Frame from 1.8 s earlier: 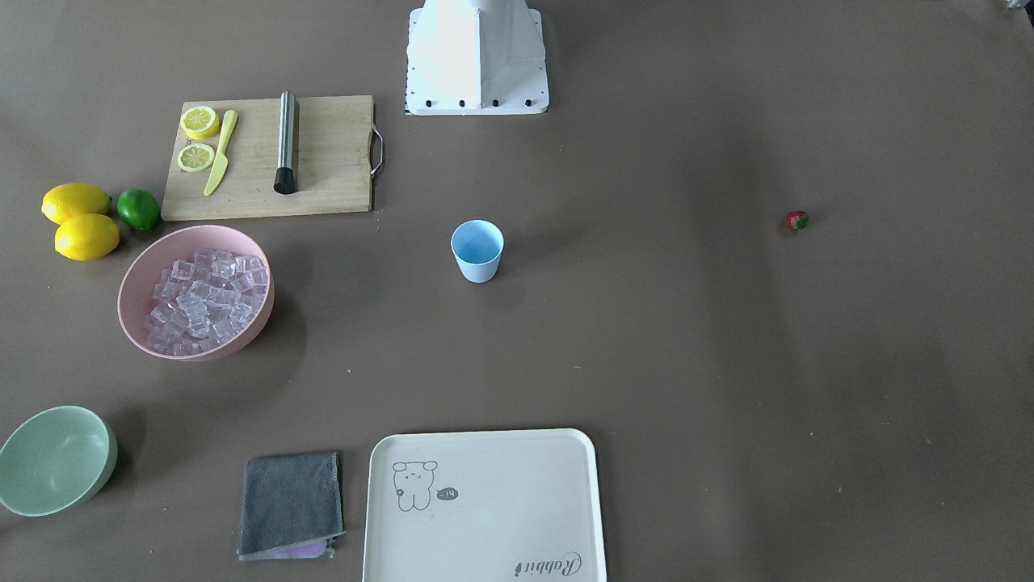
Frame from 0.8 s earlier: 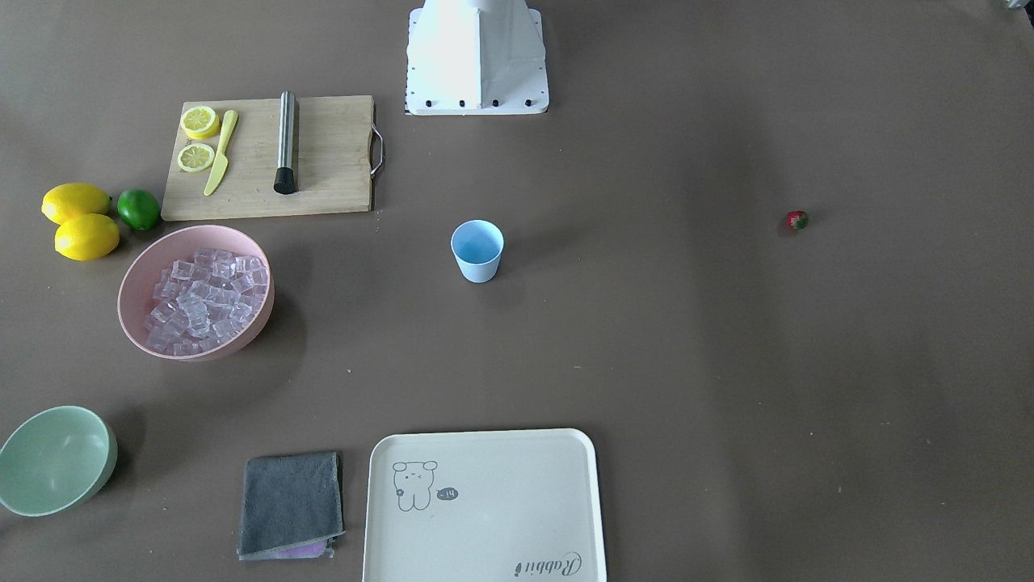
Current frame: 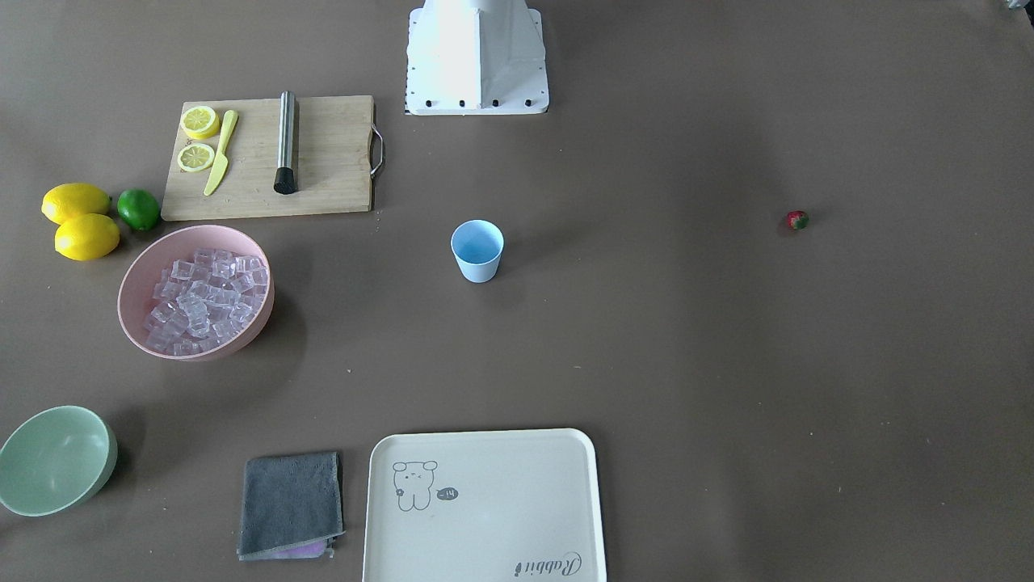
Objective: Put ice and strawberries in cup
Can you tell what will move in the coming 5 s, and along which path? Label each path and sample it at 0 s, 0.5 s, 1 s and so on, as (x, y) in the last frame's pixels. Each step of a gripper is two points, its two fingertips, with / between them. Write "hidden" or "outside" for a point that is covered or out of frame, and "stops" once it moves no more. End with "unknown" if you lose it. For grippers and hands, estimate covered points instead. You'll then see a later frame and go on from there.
clear ice cube: (199, 309) (199, 309) (199, 309) (199, 309) (199, 309) (199, 309) (199, 309) (199, 308) (200, 305) (273, 289) (382, 261)
robot's left gripper: outside outside outside/(1022, 213) outside/(1020, 214) stops
robot's right gripper: outside outside (40, 256)/outside (164, 281)/(98, 277) (206, 296)/(143, 295) (217, 296)/(159, 297) (220, 305)/(168, 310) (212, 310)/(180, 314) (209, 308)/(186, 310) (269, 302)/(247, 299) (403, 264)/(383, 259)

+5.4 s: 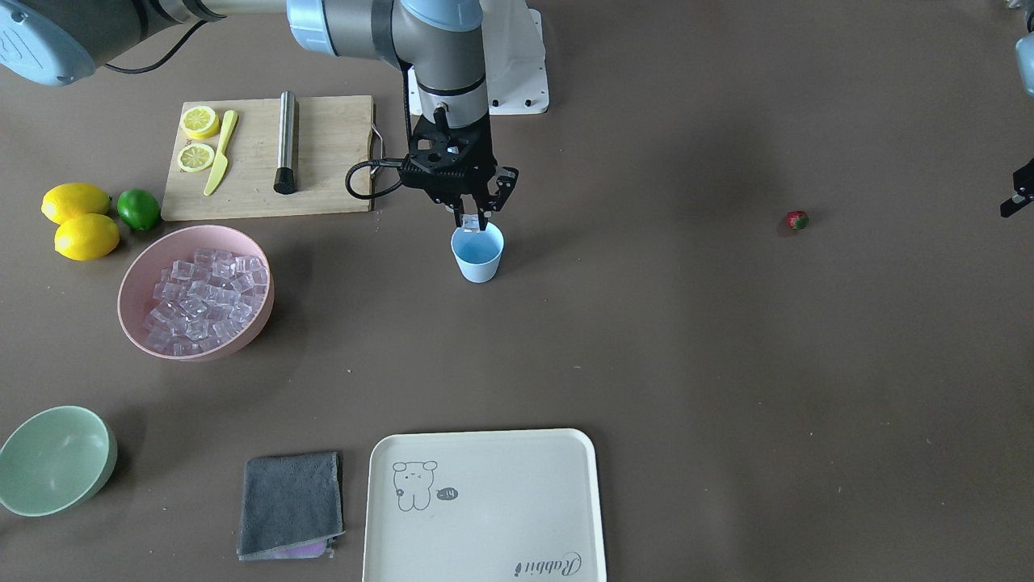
robot's right gripper: (482, 230)/(462, 227) (486, 234)/(467, 231) (497, 233)/(445, 227) (430, 246)/(368, 238) (280, 290)/(211, 295) (200, 297)/(133, 306) (194, 304)/(135, 312) (205, 306)/(155, 314) (210, 305)/(167, 311) (202, 306)/(183, 309) (203, 302)/(187, 304)

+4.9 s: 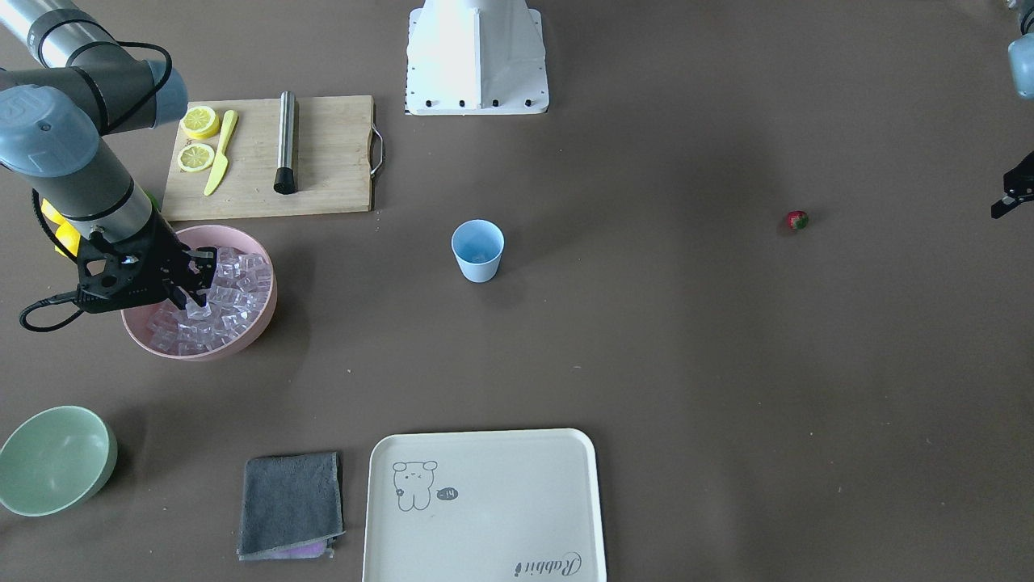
clear ice cube: (197, 309) (196, 293) (303, 267) (398, 249) (468, 241) (476, 247) (476, 255) stops
robot's right gripper: (203, 303)/(187, 306) (201, 289)/(185, 291) (297, 265)/(281, 265) (427, 240)/(412, 238) (484, 237)/(469, 235) (481, 234)/(467, 231) (478, 226)/(440, 218) (404, 239)/(338, 231) (288, 272)/(218, 277) (233, 279)/(166, 288) (215, 287)/(156, 297)

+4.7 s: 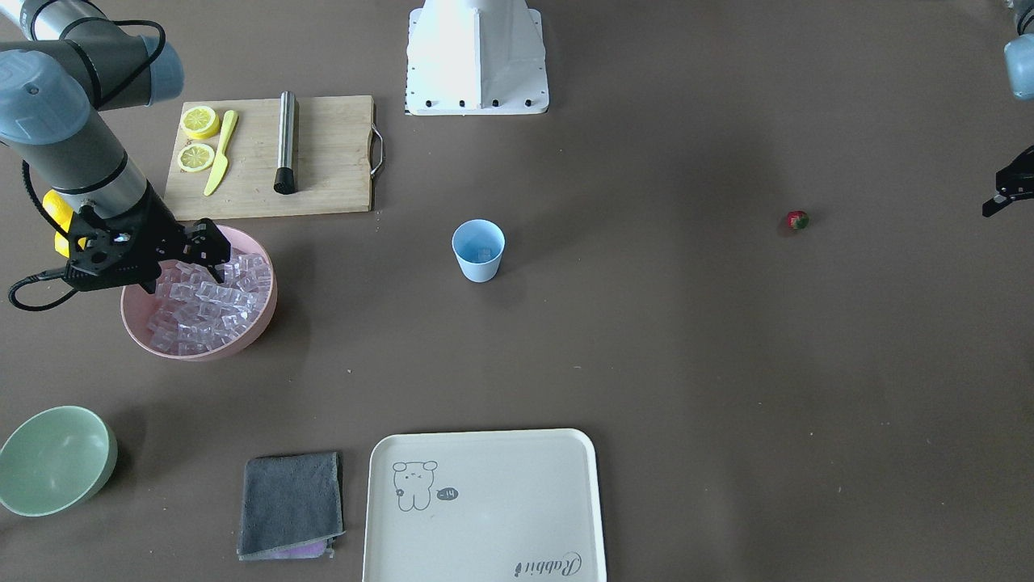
clear ice cube: (242, 301) (242, 301) (242, 301) (242, 301) (242, 301) (242, 301) (242, 301) (244, 301) (269, 297) (294, 293) (342, 277)
robot's right gripper: (222, 280)/(157, 290) (212, 293)/(166, 300) (215, 292)/(179, 299) (232, 298)/(203, 304) (255, 297)/(225, 299) (265, 297)/(237, 298) (261, 296)/(231, 299) (259, 298)/(234, 301) (246, 299)/(231, 300) (267, 295)/(252, 295) (383, 272)/(369, 270)

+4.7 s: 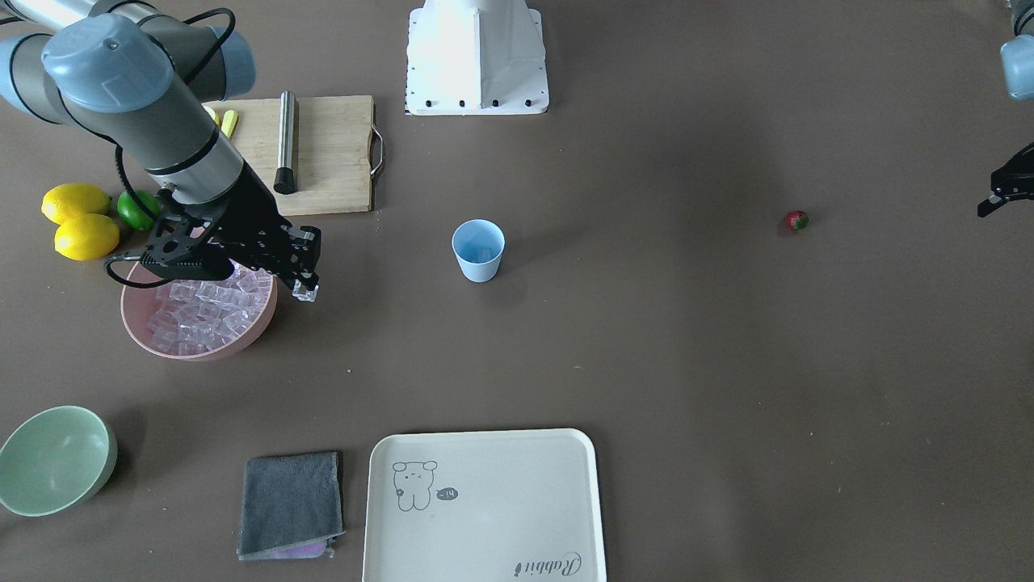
clear ice cube: (305, 291) (371, 266) (437, 242) (473, 240) (478, 259) stops
robot's left gripper: outside/(985, 214) outside/(983, 213) outside/(981, 213) (1031, 241)/(973, 213) (1031, 242)/(973, 215) (1032, 239)/(973, 213) (1024, 247)/(964, 214) (1019, 256)/(957, 222) (1013, 257)/(954, 229) (949, 251)/(894, 230) (884, 238)/(833, 222)
robot's right gripper: (312, 288)/(298, 287) (431, 250)/(417, 247) (474, 230)/(460, 227) (483, 231)/(461, 226) (445, 247)/(387, 235) (260, 283)/(187, 287) (33, 273)/outside outside outside stops

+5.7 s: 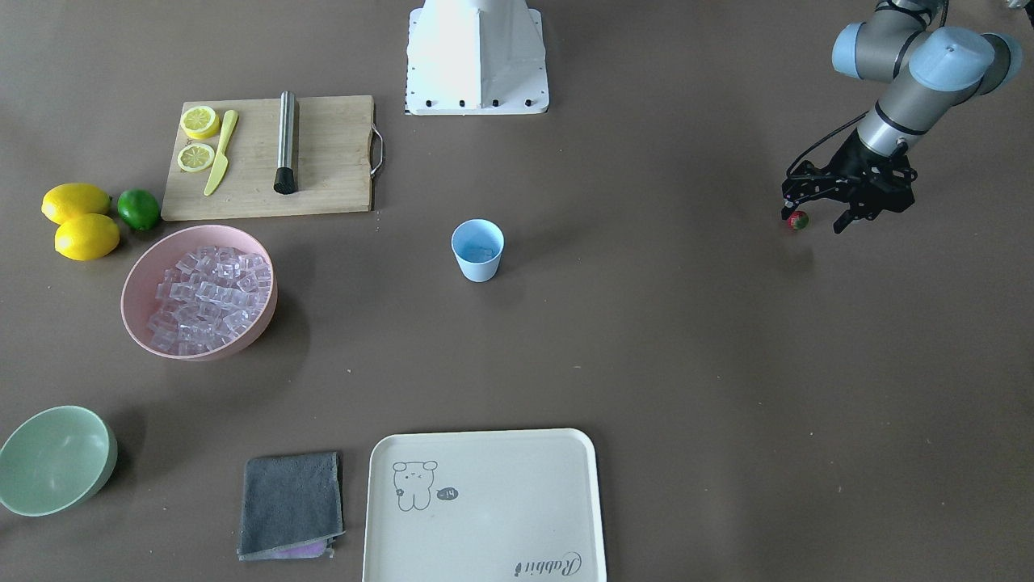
red strawberry: (796, 220) (796, 220) (795, 220) (778, 220) (704, 218) (629, 217) (575, 230) (521, 243) (479, 254) stops
robot's left gripper: (838, 231)/(789, 218) (825, 228)/(782, 216) (815, 227)/(781, 217) (802, 224)/(786, 219) (762, 223)/(747, 216) (628, 221)/(613, 212) (507, 211)/(492, 202) (487, 234)/(470, 224) (499, 239)/(457, 216) (529, 250)/(481, 227) (668, 273)/(616, 253)

